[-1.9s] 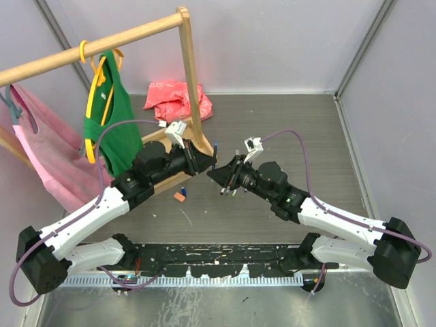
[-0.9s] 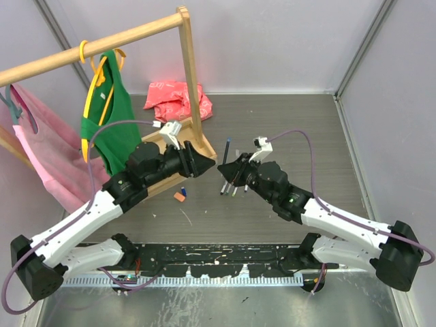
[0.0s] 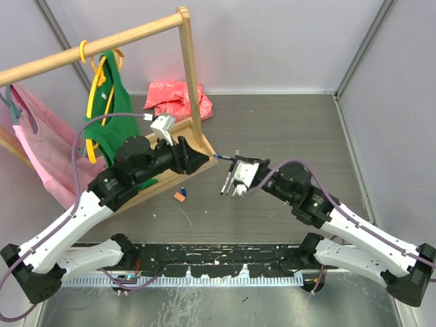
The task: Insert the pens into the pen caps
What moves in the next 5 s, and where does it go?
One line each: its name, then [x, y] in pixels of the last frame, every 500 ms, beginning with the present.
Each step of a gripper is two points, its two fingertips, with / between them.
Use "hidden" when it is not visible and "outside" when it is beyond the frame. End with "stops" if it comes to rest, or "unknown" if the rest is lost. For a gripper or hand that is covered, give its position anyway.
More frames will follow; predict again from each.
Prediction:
blue pen: [230, 159] [221, 175] [219, 170] [219, 164] [219, 169] [219, 169] [217, 167] [215, 162] [208, 158] [204, 158] [199, 160]
robot's left gripper: [198, 153]/[208, 156] [205, 156]/[214, 161] [212, 162]/[220, 167] [218, 163]/[224, 166] [223, 165]/[227, 167] [225, 166]/[226, 167] [223, 165]/[225, 166] [219, 160]/[221, 160] [211, 155]/[213, 156] [206, 156]/[208, 157] [202, 158]/[204, 159]
robot's right gripper: [233, 160]/[235, 157] [228, 167]/[228, 164] [228, 157]/[227, 155] [226, 152]/[224, 150] [225, 157]/[223, 155] [224, 157]/[222, 156] [226, 162]/[219, 155] [234, 173]/[230, 161] [232, 181]/[240, 164] [240, 158]/[253, 154] [237, 158]/[256, 157]

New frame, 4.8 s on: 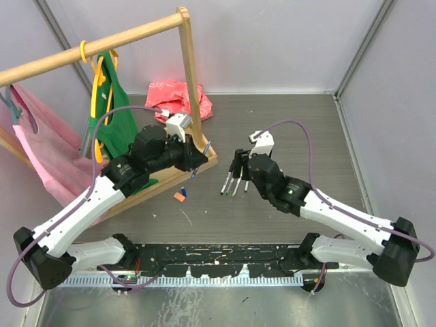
blue pen: [201, 159] [194, 164] [192, 167] [190, 169] [189, 170] [189, 170] [189, 170] [189, 170] [187, 166] [192, 159] [200, 153]
clear pen cap: hidden [237, 154] [237, 154] [237, 154] [237, 154] [237, 155] [238, 155] [244, 153] hidden [253, 106] [248, 108]
robot's left gripper: [205, 157]/[206, 158] [198, 161]/[200, 162] [196, 165]/[197, 165] [193, 168]/[195, 168] [193, 168]/[195, 168] [193, 168]/[195, 169] [193, 168]/[195, 169] [193, 168]/[195, 169] [191, 164]/[193, 164] [196, 155]/[197, 156] [204, 149]/[205, 150]
robot's right gripper: [235, 160]/[252, 158] [233, 154]/[251, 152] [234, 142]/[249, 141] [233, 146]/[244, 145] [233, 150]/[243, 149] [234, 153]/[243, 152] [235, 154]/[240, 153] [241, 153]/[244, 153] [244, 122]/[247, 122] [251, 107]/[254, 107] [250, 107]/[252, 106]

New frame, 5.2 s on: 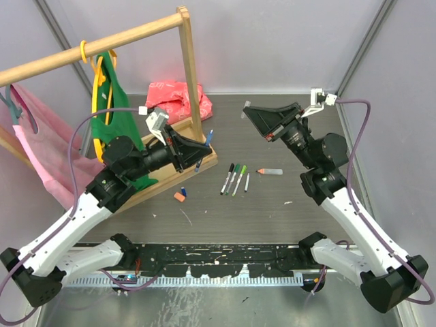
clear pen cap: [245, 110] [247, 112] [222, 123] [228, 113] [224, 113] [221, 113] [219, 115] [219, 117] [218, 118] [217, 120] [216, 126]
robot's right gripper: [246, 107]/[247, 106] [248, 110]/[248, 109] [222, 122]/[223, 120] [228, 112]/[229, 110] [222, 110]/[223, 108] [220, 112]/[221, 110] [219, 114]/[220, 111] [219, 114]/[220, 112] [218, 116]/[219, 113] [217, 119]/[218, 116] [215, 126]/[216, 124]

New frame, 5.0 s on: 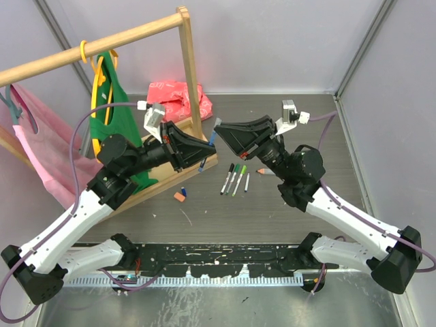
blue pen: [208, 149] [208, 149] [202, 144] [203, 145] [204, 146] [203, 146] [201, 152] [198, 157] [192, 155] [191, 157] [196, 154]
robot's left gripper: [214, 146]/[215, 147] [215, 146]/[216, 147] [209, 140]/[210, 141] [209, 144]/[211, 145] [210, 143]/[212, 144] [210, 143]/[212, 145] [207, 146]/[208, 147] [203, 152]/[205, 153] [198, 148]/[200, 149] [198, 147]/[200, 148] [204, 144]/[205, 146]
robot's right gripper: [215, 127]/[216, 125] [218, 134]/[221, 129] [227, 117]/[235, 113] [214, 112]/[224, 111] [209, 119]/[216, 118] [209, 120]/[211, 120] [205, 126]/[207, 126] [201, 135]/[204, 135] [195, 135]/[197, 135] [192, 136]/[194, 136] [199, 128]/[201, 128]

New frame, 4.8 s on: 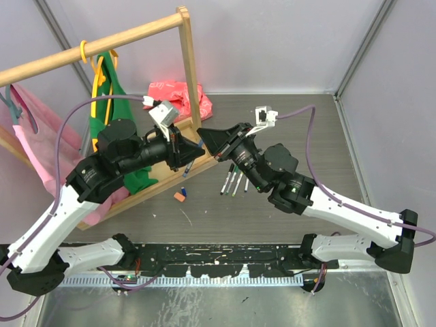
blue pen: [194, 157] [199, 149] [202, 147] [203, 145] [207, 150] [210, 156] [197, 165] [189, 168] [187, 169] [186, 170] [197, 174]
clear pen cap: hidden [208, 124] [208, 124] [208, 122] [211, 127] [216, 134] [201, 144] [193, 148] [191, 150] [190, 151] [203, 154]
white pen: [247, 183] [247, 183] [247, 183] [247, 183] [247, 183] [247, 183] [247, 183] [247, 183] [247, 183] [247, 182] [254, 172]
robot's left gripper: [202, 146]/[204, 148] [207, 138]/[208, 139] [209, 138]/[210, 139] [210, 133]/[211, 135] [208, 134]/[209, 135] [216, 147]/[218, 148] [201, 156]/[203, 157] [193, 160]/[195, 161] [191, 162]/[193, 163] [190, 163]/[192, 164] [197, 165]/[199, 166]
robot's right gripper: [198, 132]/[200, 132] [196, 130]/[203, 127] [217, 143]/[225, 138] [203, 159]/[210, 153] [207, 160]/[215, 156] [239, 155]/[251, 154] [249, 168]/[260, 169] [247, 181]/[255, 181] [244, 183]/[252, 184] [245, 182]/[248, 182] [251, 175]/[253, 175]

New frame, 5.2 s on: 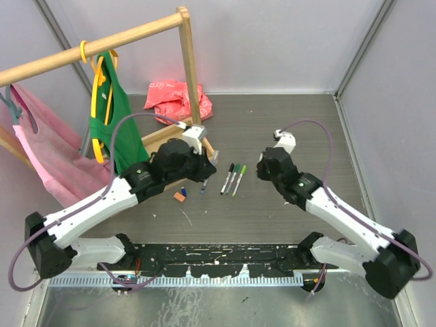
blue pen: [208, 177] [237, 185] [247, 186] [246, 185] [244, 185] [245, 184] [245, 185] stops
clear pen cap: [215, 157] [245, 169] [255, 171] hidden hidden hidden hidden hidden [253, 175] stops
white pen: [260, 162] [284, 158] [295, 157] [298, 159] [295, 159] [293, 159] [292, 159] [290, 159] [285, 159] [281, 159] [276, 159]
robot's left gripper: [213, 169]/[215, 169] [242, 181]/[244, 181] [252, 181]/[254, 181] [248, 182]/[250, 183] [245, 180]/[247, 180] [245, 181]/[247, 181] [245, 181]/[249, 182] [247, 176]/[251, 178] [219, 173]/[225, 175] [182, 187]/[192, 187] [176, 187]/[185, 186]
robot's right gripper: [260, 165]/[262, 165] [284, 156]/[286, 157] [293, 157]/[295, 157] [296, 158]/[298, 159] [292, 159]/[294, 159] [291, 160]/[293, 160] [290, 160]/[292, 160] [290, 160]/[292, 160] [285, 160]/[287, 160] [273, 159]/[275, 159] [270, 159]/[272, 159]

